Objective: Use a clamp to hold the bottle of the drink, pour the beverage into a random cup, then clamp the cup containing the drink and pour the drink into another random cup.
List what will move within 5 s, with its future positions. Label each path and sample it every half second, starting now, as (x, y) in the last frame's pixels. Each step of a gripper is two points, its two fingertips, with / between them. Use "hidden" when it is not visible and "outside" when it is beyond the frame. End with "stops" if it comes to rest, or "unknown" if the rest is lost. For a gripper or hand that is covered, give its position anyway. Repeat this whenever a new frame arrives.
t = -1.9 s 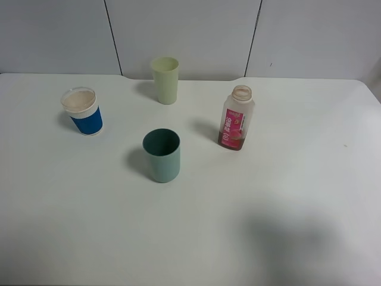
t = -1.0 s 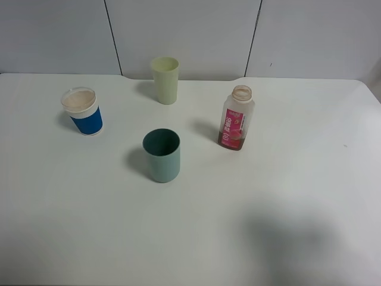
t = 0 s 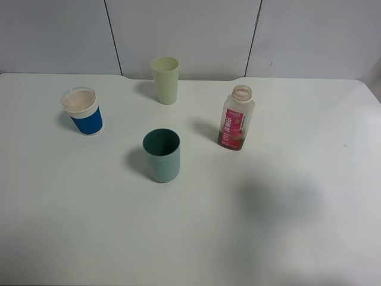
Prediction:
black robot gripper: outside outside outside outside (345, 94)/(348, 91) (320, 106)/(322, 104) (307, 111)/(309, 109) (293, 112)/(296, 110) (281, 114)/(284, 112) (267, 118)/(270, 115) (256, 127)/(259, 124)

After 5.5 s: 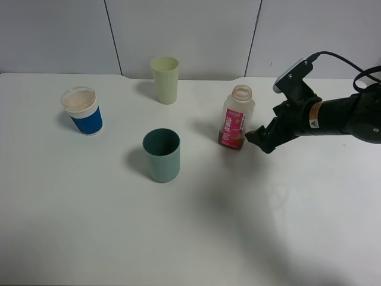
clear drink bottle with pink label: (236, 119) (235, 117) (234, 116) (233, 115) (230, 113) (229, 113) (230, 105) (233, 91) (222, 94) (204, 106) (204, 102)
black robot gripper: (245, 136)/(248, 133) (238, 137)/(243, 131) (231, 137)/(238, 130) (217, 137)/(234, 121) (215, 133)/(232, 120) (217, 129)/(232, 120) (217, 121)/(232, 112) (219, 109)/(234, 100) (211, 113)/(226, 103) (197, 125)/(211, 115) (199, 122)/(213, 112)

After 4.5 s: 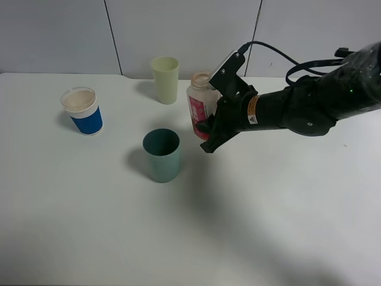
clear drink bottle with pink label: (204, 107) (204, 102) (204, 97) (197, 90) (196, 92) (202, 98) (204, 104) (206, 107) (206, 104) (202, 100) (191, 104)
black robot gripper: (196, 125)/(211, 116) (199, 122)/(213, 112) (200, 119)/(214, 108) (197, 111)/(211, 100) (201, 111)/(214, 99) (211, 114)/(221, 100) (215, 116)/(224, 101) (218, 116)/(225, 101) (218, 111)/(224, 97) (214, 107)/(220, 92) (204, 110)/(210, 95)

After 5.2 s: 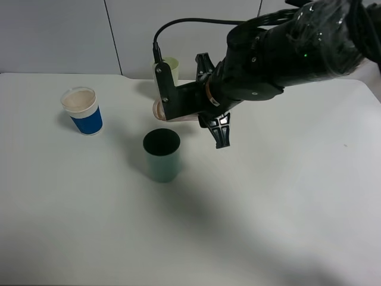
clear drink bottle with pink label: (188, 105) (181, 102) (183, 107) (189, 107) (189, 107) (189, 106) (189, 106) (192, 105) (194, 106) stops
black robot gripper: (201, 110)/(207, 95) (194, 107)/(200, 92) (197, 110)/(202, 95) (202, 109)/(207, 94) (202, 107)/(206, 92) (202, 106)/(206, 91) (202, 105)/(206, 90) (205, 104)/(208, 89) (207, 104)/(210, 89) stops

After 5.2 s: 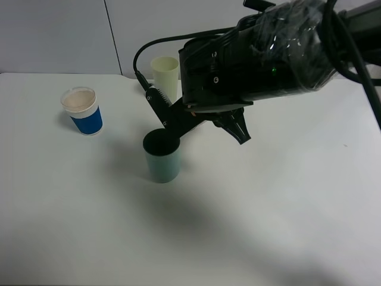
clear drink bottle with pink label: (196, 106) (189, 104) (184, 104) (183, 105) (187, 106) (192, 107) (196, 108) (195, 107) (192, 104) (189, 101) (186, 99)
black robot gripper: (209, 104)/(213, 89) (202, 102)/(205, 87) (196, 101)/(200, 86) (195, 103)/(199, 88) (199, 103)/(203, 88) (204, 104)/(207, 89) (207, 104)/(210, 89) (207, 103)/(210, 88) (204, 100)/(207, 85) (201, 96)/(203, 82) (198, 93)/(200, 78)

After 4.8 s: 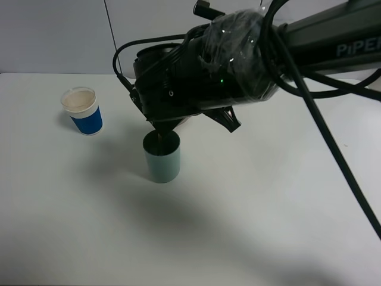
clear drink bottle with pink label: (187, 99) (185, 97) (182, 97) (180, 95) (176, 95) (173, 95) (172, 94) (171, 94) (170, 94) (169, 95) (167, 96)
black robot gripper: (199, 94)/(201, 79) (197, 91)/(198, 76) (193, 90)/(194, 75) (190, 88)/(191, 73) (185, 86)/(185, 71) (181, 85)/(181, 70) (179, 85)/(178, 70) (177, 84)/(176, 69) (176, 84)/(175, 69) (176, 90)/(179, 76) (177, 99)/(185, 85)

